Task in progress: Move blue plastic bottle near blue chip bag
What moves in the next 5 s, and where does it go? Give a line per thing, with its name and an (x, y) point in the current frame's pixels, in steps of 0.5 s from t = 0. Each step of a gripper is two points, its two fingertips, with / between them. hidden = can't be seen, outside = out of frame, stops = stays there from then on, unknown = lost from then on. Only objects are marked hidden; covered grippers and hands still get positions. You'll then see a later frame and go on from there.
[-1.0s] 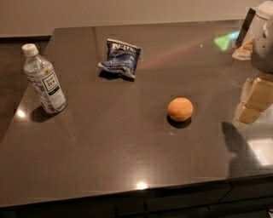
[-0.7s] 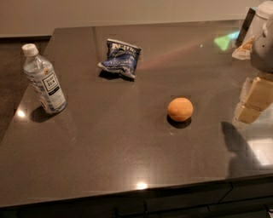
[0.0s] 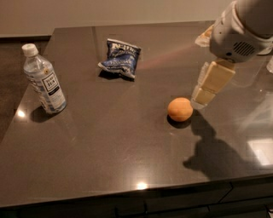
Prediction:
robot gripper: (196, 106)/(197, 42) (164, 104)/(168, 42) (133, 102)/(139, 41) (104, 102)/(114, 44) (82, 106)/(96, 51) (69, 108)/(90, 58) (66, 109)/(87, 60) (54, 110)/(75, 62) (42, 112)/(62, 63) (38, 106)/(55, 64) (34, 96)/(46, 68)

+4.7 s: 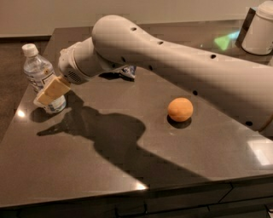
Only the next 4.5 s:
clear plastic bottle with blue label: (45, 81) (44, 79) (51, 73) (61, 64) (71, 55) (86, 55) (101, 54) (107, 57) (111, 58) (115, 58)
robot gripper: (37, 103)/(52, 65) (32, 92)/(43, 69) (38, 82)/(47, 65) (48, 73)/(57, 56) (58, 65)/(67, 48) (73, 63)/(82, 47) (87, 60)/(97, 46) (94, 62)/(104, 48) (98, 62)/(108, 49) (102, 62)/(111, 49)

